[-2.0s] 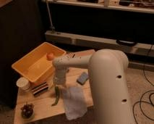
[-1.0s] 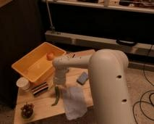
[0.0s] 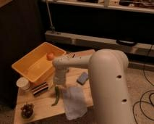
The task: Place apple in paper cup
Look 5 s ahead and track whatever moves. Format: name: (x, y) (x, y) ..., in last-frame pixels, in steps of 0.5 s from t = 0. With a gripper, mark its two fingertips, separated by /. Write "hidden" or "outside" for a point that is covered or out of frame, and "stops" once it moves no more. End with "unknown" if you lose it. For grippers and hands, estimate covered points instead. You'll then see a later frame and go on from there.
robot's right gripper: (49, 91)/(65, 90) (47, 89)/(64, 87) (41, 80)/(58, 76) (39, 76)/(57, 71) (41, 74)/(58, 69) (48, 65)/(63, 61) (45, 58)/(60, 54) (45, 55)/(59, 51) (45, 55)/(59, 51) (44, 52)/(57, 49) (43, 52)/(56, 49)

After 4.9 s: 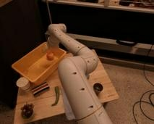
robot's right gripper: (43, 52)/(56, 49) (43, 53)/(56, 50) (40, 56)/(52, 52) (40, 58)/(52, 54) (41, 59)/(53, 55) (42, 58)/(54, 54) (41, 57)/(53, 53) (41, 57)/(53, 53) (42, 57)/(54, 53) (43, 57)/(55, 53) (43, 56)/(54, 53)

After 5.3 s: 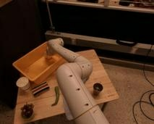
red-orange apple: (49, 56) (46, 55) (45, 54) (43, 50) (39, 51) (27, 59) (22, 66) (20, 70) (18, 74) (17, 75) (16, 75)
robot's right gripper: (44, 56)/(51, 54) (46, 56)/(47, 56) (46, 54)/(47, 54) (46, 49)/(47, 49) (42, 51)/(43, 51) (31, 58)/(32, 58) (26, 64)/(27, 64) (25, 68)/(25, 67) (22, 71)/(23, 70) (21, 72)/(21, 72) (19, 75)/(22, 70)

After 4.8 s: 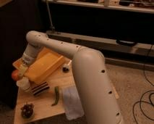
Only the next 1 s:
red-orange apple: (16, 75) (16, 75) (21, 80)
robot's right gripper: (20, 74)/(22, 72) (17, 77)/(23, 69) (17, 76)/(23, 68)

